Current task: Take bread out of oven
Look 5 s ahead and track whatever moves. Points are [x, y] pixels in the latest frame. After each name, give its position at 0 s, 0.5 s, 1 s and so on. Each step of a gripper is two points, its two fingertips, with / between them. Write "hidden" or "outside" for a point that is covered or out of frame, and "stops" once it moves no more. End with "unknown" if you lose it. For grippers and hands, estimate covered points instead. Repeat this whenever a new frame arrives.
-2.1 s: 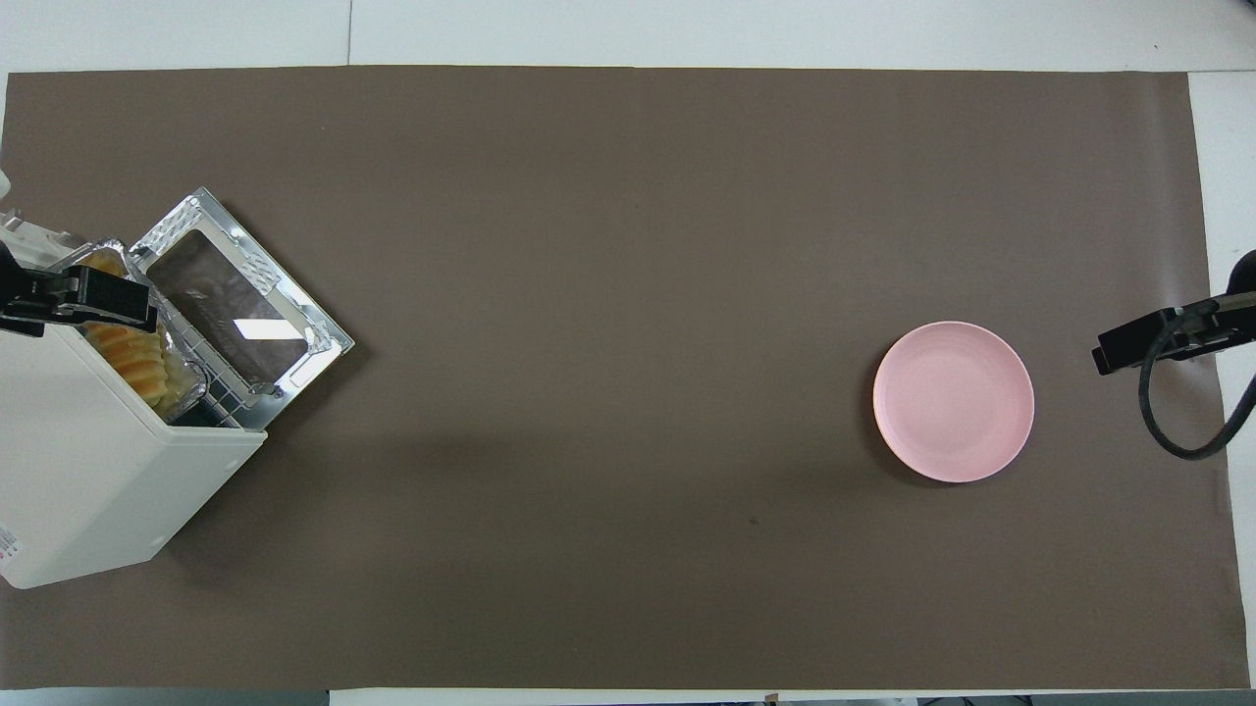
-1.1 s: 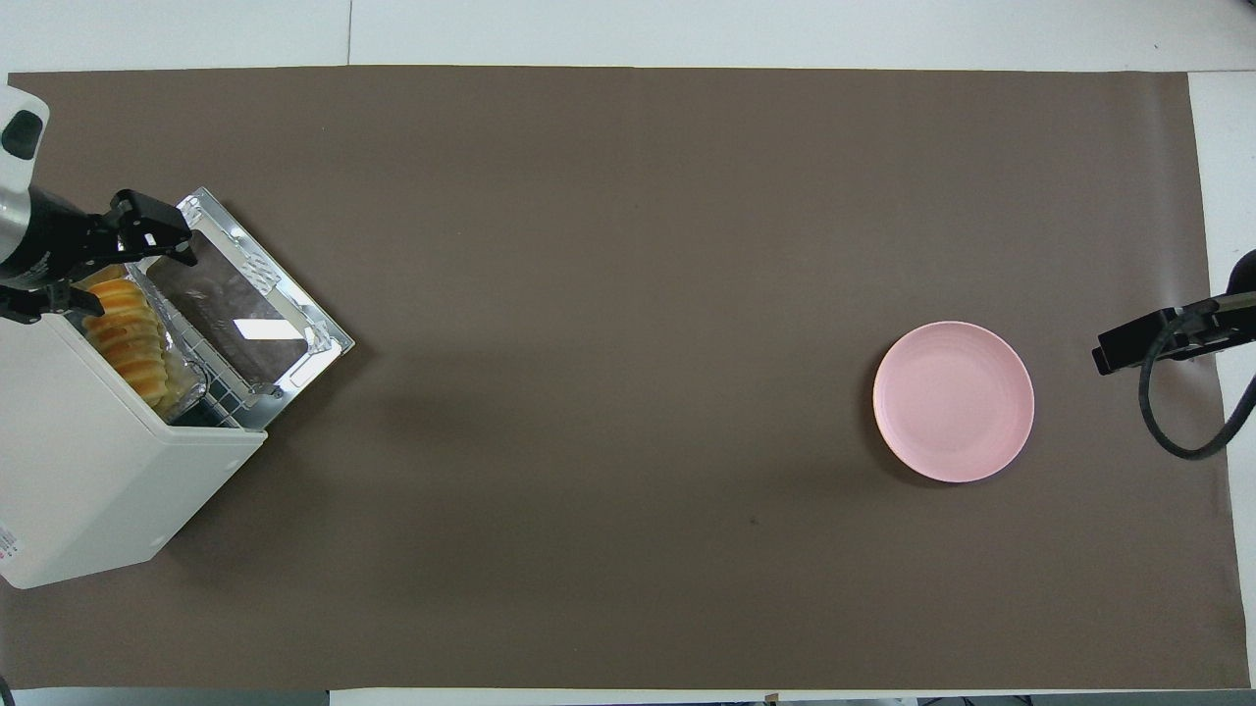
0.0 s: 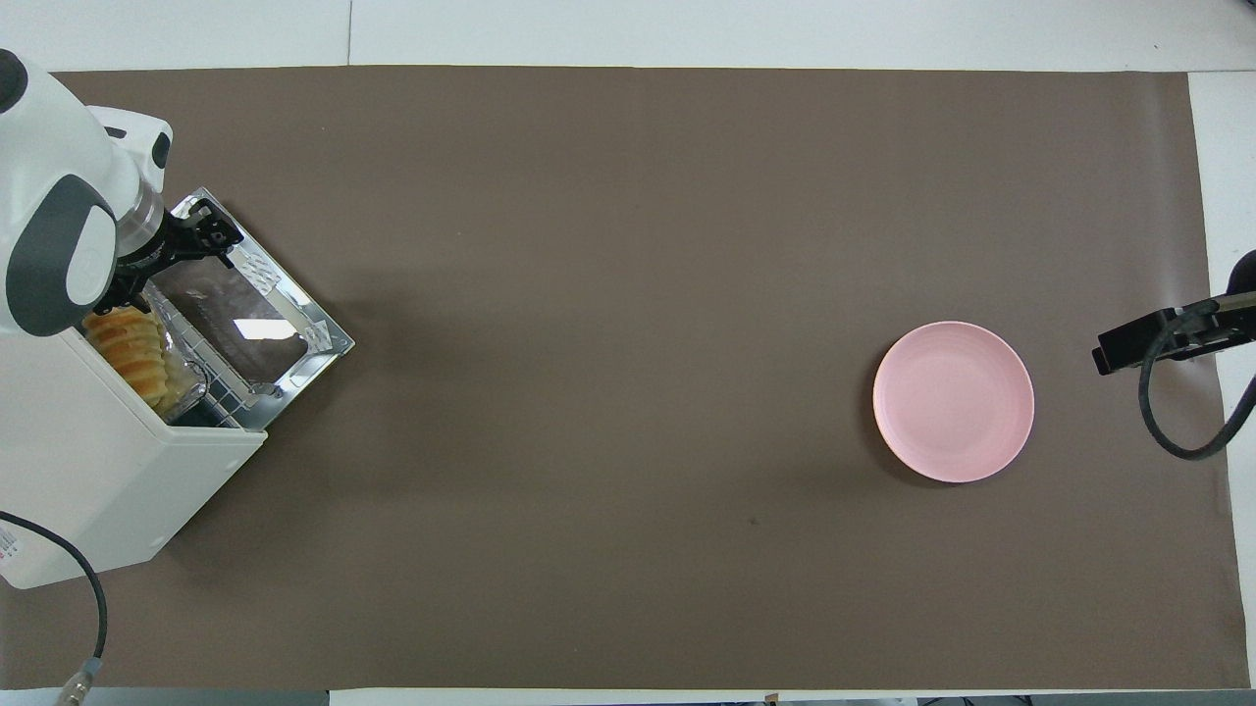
aluminium foil tray: [126, 335] [128, 335] [188, 322] [392, 293] [549, 323] [569, 343] stops
golden ridged bread loaf: [126, 339] [127, 339] [186, 324] [394, 291] [553, 321] [573, 341] stops
robot's left gripper: [241, 290]/[169, 330] [236, 313]/[191, 339] [218, 315]/[217, 315] [464, 284]/[463, 284] [616, 350]/[615, 350] [633, 352]/[600, 353] [429, 287]/[348, 305] [189, 335]/[89, 355] [178, 365]/[73, 385] [174, 383]/[71, 403] [173, 377]/[70, 396]
robot's right gripper: [1213, 340]/[1106, 361] [1213, 340]/[1106, 361] [1213, 340]/[1106, 361] [1213, 340]/[1106, 361] [1213, 340]/[1106, 361] [1213, 340]/[1106, 361] [1215, 340]/[1108, 361] [1217, 339]/[1110, 359] [948, 319]/[853, 325] [731, 319]/[653, 309] [675, 307]/[604, 293]

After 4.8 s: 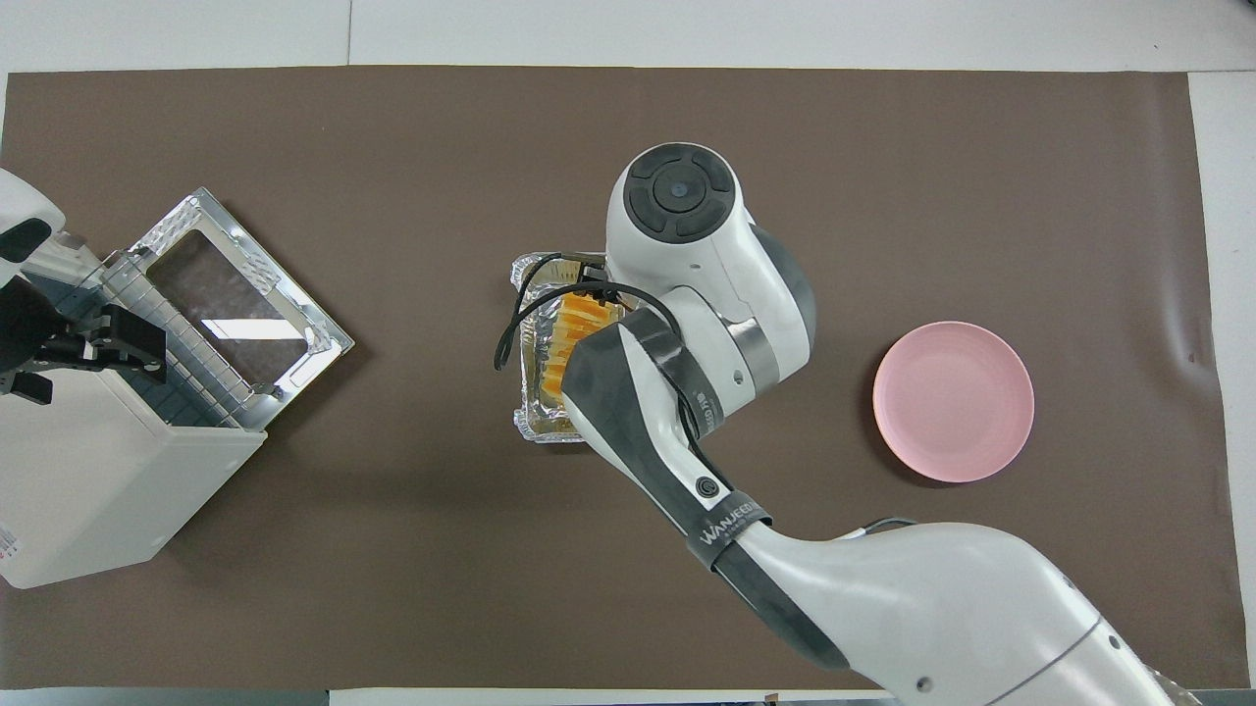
aluminium foil tray: [573, 347] [573, 347] [573, 347] [583, 339] [661, 291] [833, 227] [889, 229] [899, 229] stops
golden ridged bread loaf: [577, 345] [577, 345] [577, 345] [585, 337] [662, 291] [829, 228] [881, 230] [890, 231] stops
robot's right gripper: [677, 310]/[604, 295] [676, 318]/[607, 306] [661, 323]/[624, 318] [638, 316]/[637, 316] [765, 230]/[763, 230] [917, 194]/[916, 194] [936, 198]/[934, 198] [946, 195]/[943, 195] [983, 187]/[928, 196] [944, 187]/[873, 200] [930, 204]/[862, 212]

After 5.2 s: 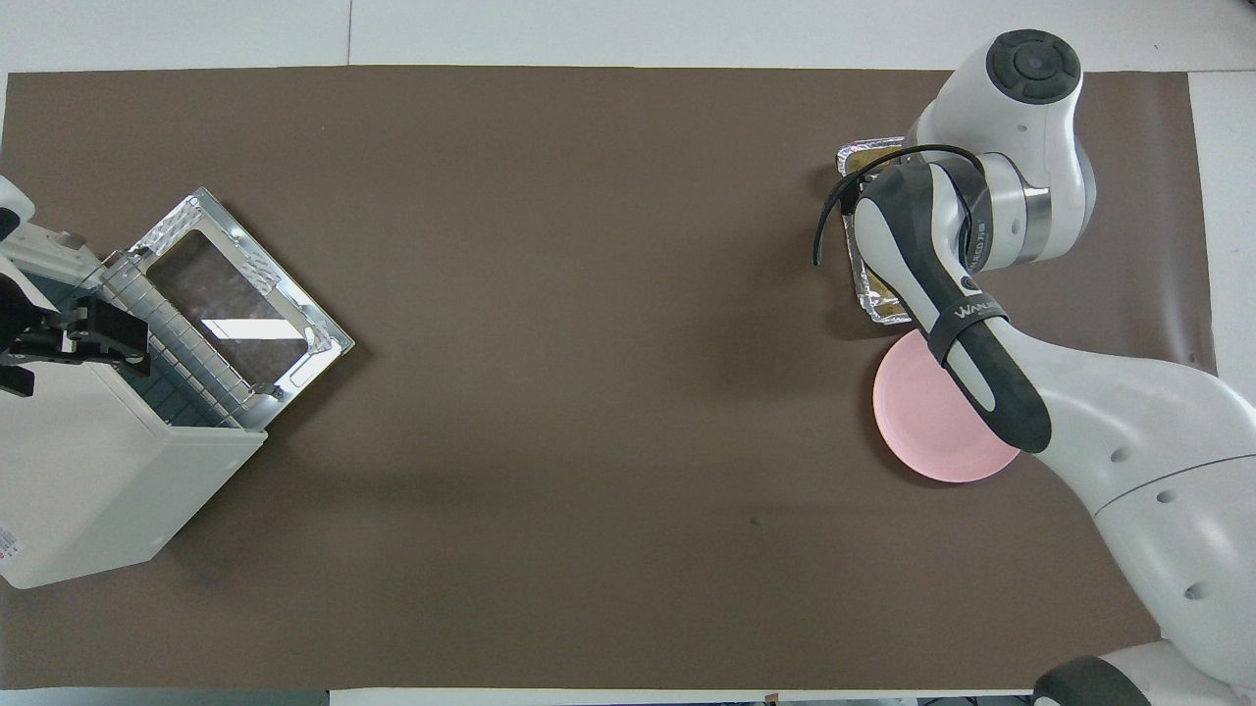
golden ridged bread loaf: [895, 231] [896, 231] [909, 228] [931, 236] [941, 324] [939, 409] [931, 409] stops
robot's right gripper: [929, 206]/[862, 214] [910, 213]/[882, 215] [917, 209]/[912, 210] [947, 220]/[940, 221] [967, 343]/[961, 343] [947, 396]/[942, 396] [948, 393]/[932, 394] [1011, 368]/[935, 372] [1092, 325]/[1000, 344] [1229, 344]/[1123, 370] [1225, 329]/[1120, 354]

